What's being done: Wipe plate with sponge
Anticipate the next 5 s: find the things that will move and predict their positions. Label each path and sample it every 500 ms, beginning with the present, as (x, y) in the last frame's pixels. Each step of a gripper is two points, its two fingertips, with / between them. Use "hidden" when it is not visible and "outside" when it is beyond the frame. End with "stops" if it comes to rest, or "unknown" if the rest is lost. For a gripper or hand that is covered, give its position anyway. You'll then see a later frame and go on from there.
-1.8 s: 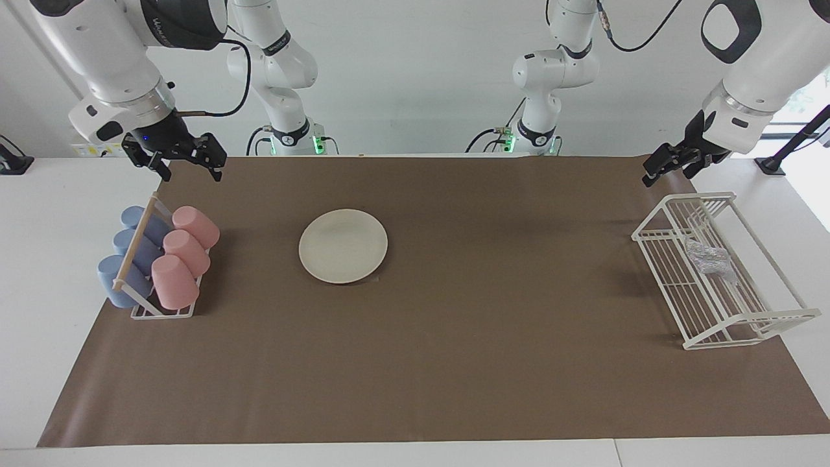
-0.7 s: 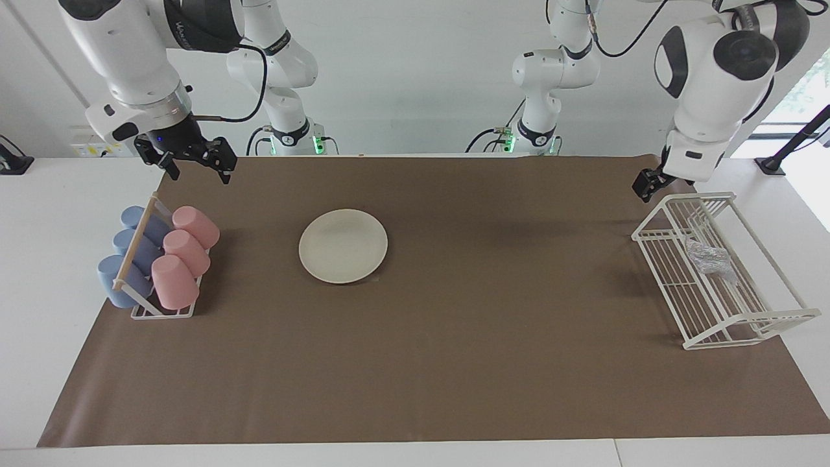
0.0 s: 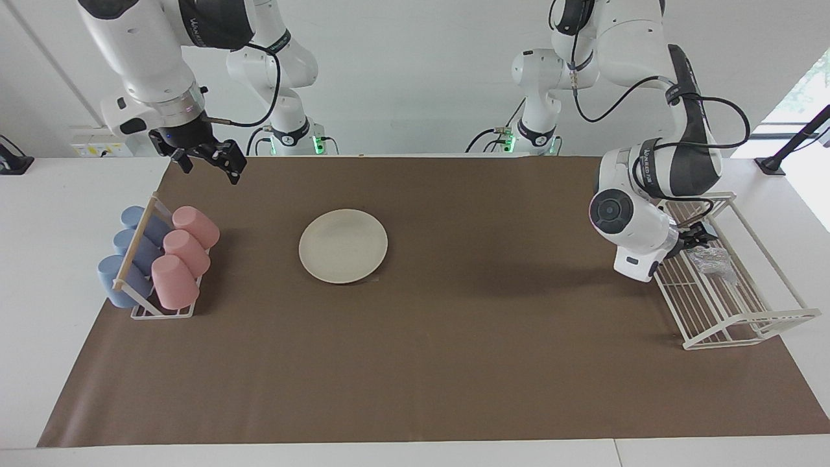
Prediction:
silver mesh sponge: (711, 259) (711, 260) (711, 261) (712, 262) hidden (632, 176) (582, 168) (531, 162) (498, 158) (487, 157) (486, 157)
robot's left gripper: (662, 260)/(705, 243) (676, 267)/(719, 250) (687, 264)/(710, 255) (700, 259)/(703, 258) (676, 210)/(678, 209) (639, 164)/(640, 163) (586, 163)/(586, 163) (536, 152)/(536, 153) (507, 154)/(506, 155) (497, 149)/(496, 151) (496, 149)/(496, 150)
robot's right gripper: (190, 171)/(234, 181) (241, 158)/(280, 177) (277, 161)/(310, 184) (331, 166)/(358, 195) (356, 156)/(380, 186) (370, 140)/(396, 169) (402, 129)/(420, 160) (455, 123)/(468, 152) (474, 129)/(486, 155) (479, 137)/(492, 161) (479, 143)/(490, 166)

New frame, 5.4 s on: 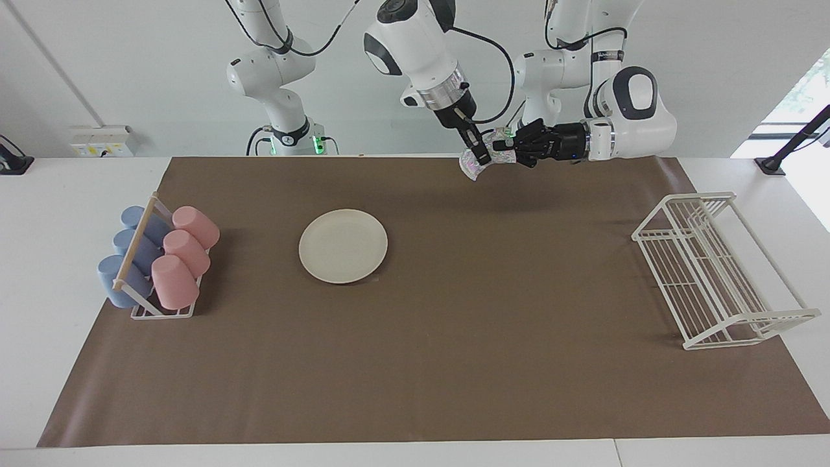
silver mesh sponge: (485, 158) (484, 158) (451, 185) (382, 229) (360, 235) (343, 238) (338, 243) (362, 238) (352, 242) (331, 251) (326, 254)
robot's left gripper: (496, 147)/(496, 148) (495, 146)/(495, 149) (502, 134)/(499, 158) (508, 145)/(512, 168) (538, 160)/(558, 172) (556, 172)/(583, 179) (561, 176)/(589, 181) stops
robot's right gripper: (482, 156)/(487, 163) (484, 159)/(485, 161) (448, 190)/(449, 192) (376, 236)/(378, 238) (357, 235)/(359, 237) (339, 244)/(341, 246) (324, 250)/(327, 252) (365, 238)/(367, 240) (348, 247)/(350, 249) (328, 255)/(330, 257) (322, 260)/(324, 262)

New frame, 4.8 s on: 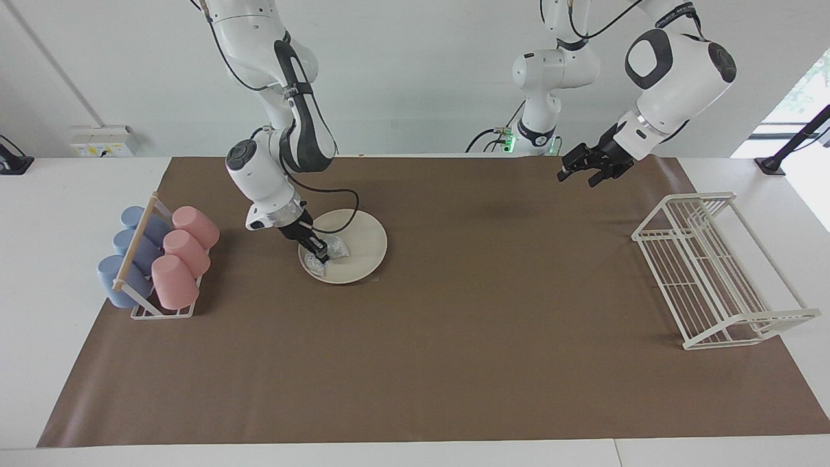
silver mesh sponge: (326, 253) (330, 253) (359, 244) (373, 239) (409, 207) (428, 166) (452, 161) (462, 160) (462, 162) stops
robot's left gripper: (561, 179)/(590, 184) (563, 180)/(591, 184) (564, 181)/(592, 185) (564, 181)/(592, 186) (555, 178)/(578, 183) (539, 164)/(547, 175) (514, 152)/(513, 170) (486, 142)/(486, 162) (477, 148)/(478, 161) (474, 153)/(474, 154) (477, 155)/(477, 156)
robot's right gripper: (323, 260)/(325, 261) (325, 259)/(327, 261) (361, 246)/(363, 248) (369, 241)/(371, 243) (406, 210)/(408, 213) (423, 168)/(424, 171) (452, 164)/(453, 167) (458, 164)/(459, 167) (458, 164)/(459, 167) (457, 164)/(459, 168) (448, 154)/(459, 175)

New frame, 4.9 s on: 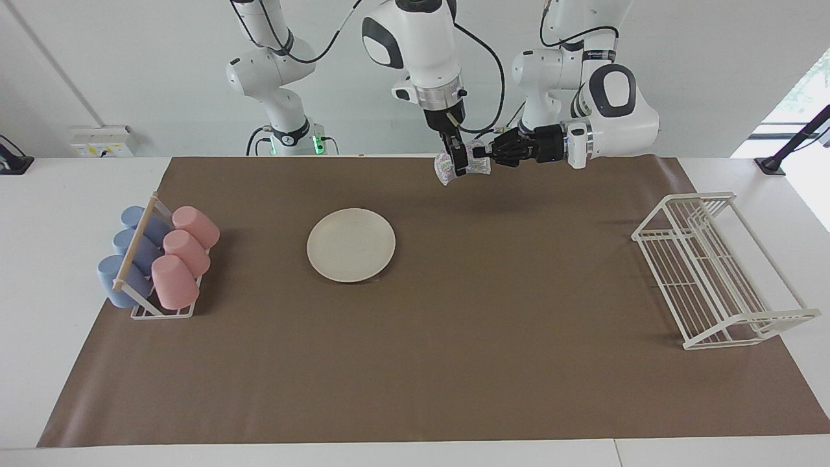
silver mesh sponge: (463, 163) (494, 180) (537, 197) (575, 203) (611, 192) (662, 191) (705, 204) (719, 231) (715, 244) (712, 248) (709, 249)
robot's left gripper: (476, 154)/(476, 155) (513, 174)/(514, 174) (546, 191)/(547, 191) (570, 196)/(572, 195) (596, 179)/(598, 178) (652, 178)/(654, 177) (691, 189)/(693, 188) (708, 225)/(710, 224) (700, 239)/(702, 238) (697, 246)/(699, 245) (684, 254)/(709, 240)
robot's right gripper: (452, 155)/(461, 175) (366, 160)/(390, 182) (261, 165)/(298, 176) (217, 179)/(261, 180) (189, 183)/(236, 180) (191, 183)/(238, 180) (184, 186)/(231, 181) (167, 186)/(214, 183) (171, 185)/(218, 182) stops

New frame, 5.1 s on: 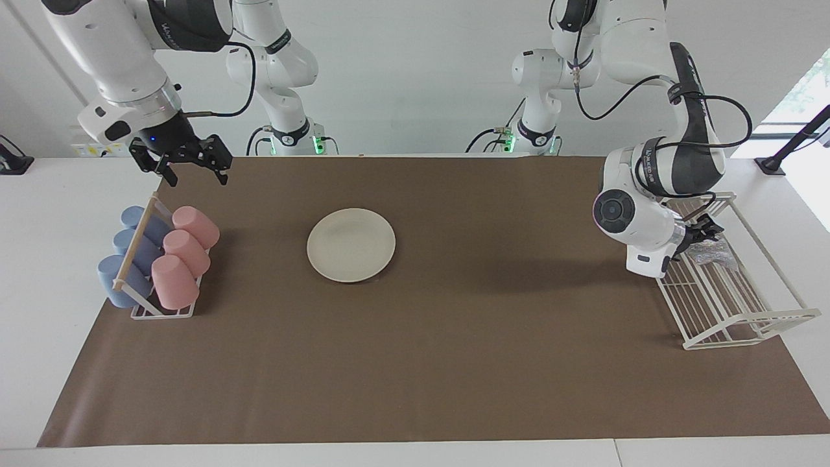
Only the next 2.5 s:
robot's left gripper: (679, 256)/(713, 237) (677, 247)/(715, 221) (678, 196)/(712, 175) (639, 167)/(676, 158) (640, 174)/(680, 166) (648, 178)/(689, 173)

